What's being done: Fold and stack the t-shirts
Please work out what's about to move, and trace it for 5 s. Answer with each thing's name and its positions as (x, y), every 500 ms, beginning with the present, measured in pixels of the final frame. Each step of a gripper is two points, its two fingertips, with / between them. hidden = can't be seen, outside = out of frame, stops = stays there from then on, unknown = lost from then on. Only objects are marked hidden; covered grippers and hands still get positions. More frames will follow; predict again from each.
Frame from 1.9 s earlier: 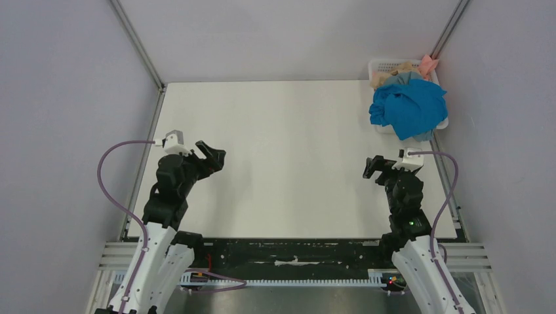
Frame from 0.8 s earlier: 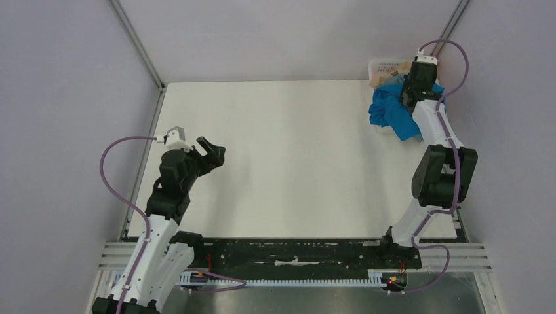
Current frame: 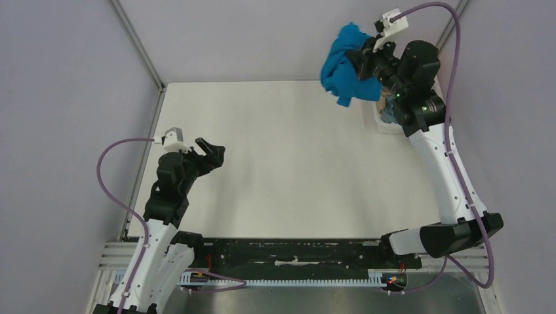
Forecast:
bright blue t-shirt: (352, 68) (298, 149) (303, 161) (306, 167) (306, 167) (306, 168) (307, 171) (306, 167) (303, 148) (286, 162) (272, 171)
robot's left gripper: (204, 155)/(222, 147) (197, 167)/(213, 154) (227, 190)/(244, 179) (243, 192)/(259, 185) (258, 189)/(258, 189) (255, 192)/(255, 192) (249, 193)/(249, 193) (237, 165)/(237, 165) (190, 116)/(190, 116) (123, 124)/(123, 124) (187, 82)/(187, 82)
robot's right gripper: (351, 50)/(352, 50) (315, 121)/(321, 118) (346, 154)/(372, 154) (347, 163)/(373, 164) (303, 135)/(326, 126) (262, 130)/(280, 117) (284, 136)/(289, 133) (315, 108)/(315, 108) (390, 68)/(390, 68) (465, 70)/(466, 70) (376, 118)/(377, 118)

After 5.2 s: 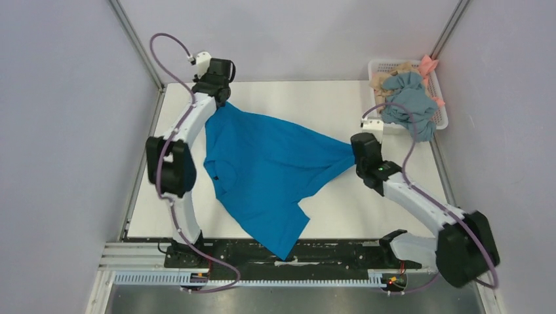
bright blue t-shirt: (268, 170) (270, 168) (271, 167) (271, 166) (272, 164) (272, 158) (271, 159) (271, 157) (270, 150) (297, 144) (275, 142)
robot's left gripper: (206, 94)/(210, 92) (225, 106)/(244, 101) (267, 195)/(286, 201) (278, 235)/(292, 244) (285, 232)/(285, 232) (235, 184)/(235, 184) (222, 187)/(222, 187) (221, 193)/(221, 193) (219, 190)/(219, 190) (208, 120)/(208, 120) (128, 77)/(128, 77)
robot's right gripper: (365, 150)/(371, 150) (364, 148)/(391, 155) (362, 163)/(388, 169) (362, 164)/(387, 170) (362, 164)/(387, 170) (358, 169)/(384, 173) (354, 186)/(380, 190) (356, 193)/(371, 194) (358, 191)/(358, 191) (378, 121)/(378, 121) (436, 91)/(436, 91)

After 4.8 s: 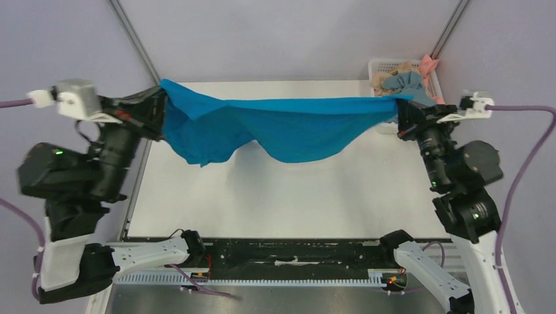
bright blue t-shirt: (274, 124) (276, 170) (288, 191) (292, 190) (292, 179) (291, 168) (291, 164) stops
robot's left gripper: (170, 83)/(170, 83) (144, 57)/(144, 57) (228, 95)/(228, 95) (236, 107)/(236, 107) (240, 94)/(240, 94) (235, 84)/(251, 83) (249, 118)/(266, 115) (284, 160)/(302, 160) (274, 163)/(292, 164) (275, 162)/(294, 163) (230, 170)/(250, 163)
robot's right gripper: (401, 96)/(402, 96) (455, 88)/(456, 88) (379, 131)/(380, 131) (364, 139)/(364, 139) (362, 122)/(363, 122) (350, 98)/(370, 104) (317, 114)/(339, 113) (306, 120)/(326, 120) (306, 107)/(326, 110) (313, 93)/(333, 96) (317, 148)/(338, 147)

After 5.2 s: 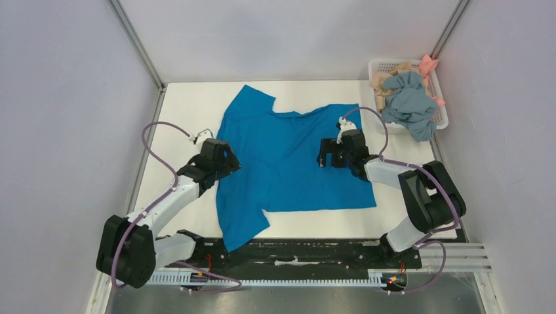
robot's left gripper: (218, 171)/(237, 162) (224, 169)/(241, 159) (214, 168)/(229, 155) (214, 157)/(228, 143) (214, 154)/(229, 140) (225, 198)/(246, 191) (223, 228)/(239, 223) (226, 228)/(236, 224) (229, 223)/(229, 223) (238, 220)/(238, 220) (238, 220)/(238, 220)
robot's right gripper: (319, 159)/(340, 158) (333, 152)/(354, 155) (332, 154)/(353, 157) (327, 154)/(348, 157) (332, 148)/(354, 151) (346, 168)/(369, 172) (349, 173)/(372, 177) (350, 173)/(374, 178) (353, 176)/(378, 181) (366, 191)/(386, 199) (366, 194)/(376, 198)

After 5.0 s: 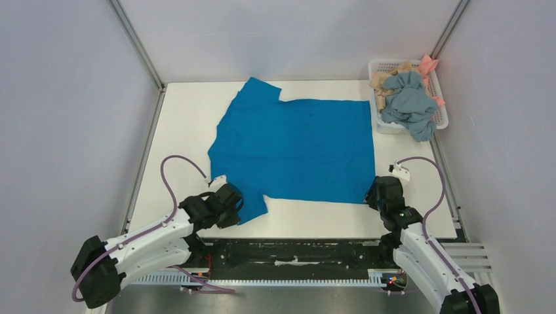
bright blue t-shirt: (289, 153) (289, 153) (290, 155) (291, 158) (291, 155) (292, 148) (292, 143) (292, 141) (293, 141) (292, 145) (290, 152)
robot's left gripper: (238, 220)/(238, 220) (238, 220)/(238, 220) (238, 222)/(238, 222) (238, 234)/(238, 234) (256, 202)/(256, 202) (246, 158)/(246, 158) (242, 141)/(242, 141) (242, 132)/(242, 132) (233, 124)/(247, 116) (240, 139)/(255, 131) (242, 153)/(257, 144)
robot's right gripper: (366, 194)/(376, 198) (366, 198)/(374, 201) (369, 200)/(370, 200) (374, 208)/(374, 208) (370, 197)/(371, 197) (375, 172)/(375, 173) (378, 165)/(379, 165) (377, 162)/(377, 162) (368, 146)/(390, 155) (342, 156)/(365, 160) (339, 161)/(362, 165)

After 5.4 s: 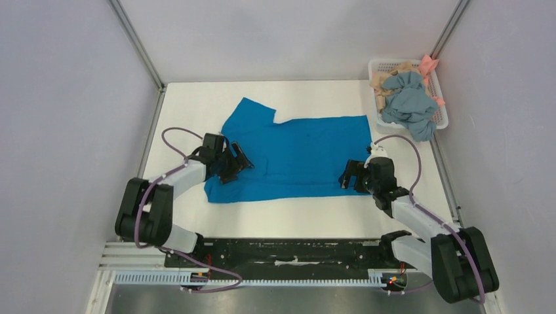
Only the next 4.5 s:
bright blue t-shirt: (288, 159) (288, 176) (289, 185) stops
robot's left gripper: (238, 177)/(253, 166) (232, 209)/(248, 198) (231, 192)/(248, 181) (229, 130)/(245, 119) (233, 119)/(247, 110) (238, 122)/(250, 115) (239, 126)/(245, 123) (241, 126)/(241, 126) (241, 134)/(241, 134) (243, 132)/(243, 132)
robot's right gripper: (339, 180)/(361, 182) (339, 200)/(360, 203) (342, 201)/(364, 206) (344, 165)/(368, 169) (342, 164)/(366, 166) (342, 163)/(366, 165) (343, 164)/(367, 166) (345, 165)/(370, 168) (348, 124)/(372, 128) (352, 130)/(374, 132)

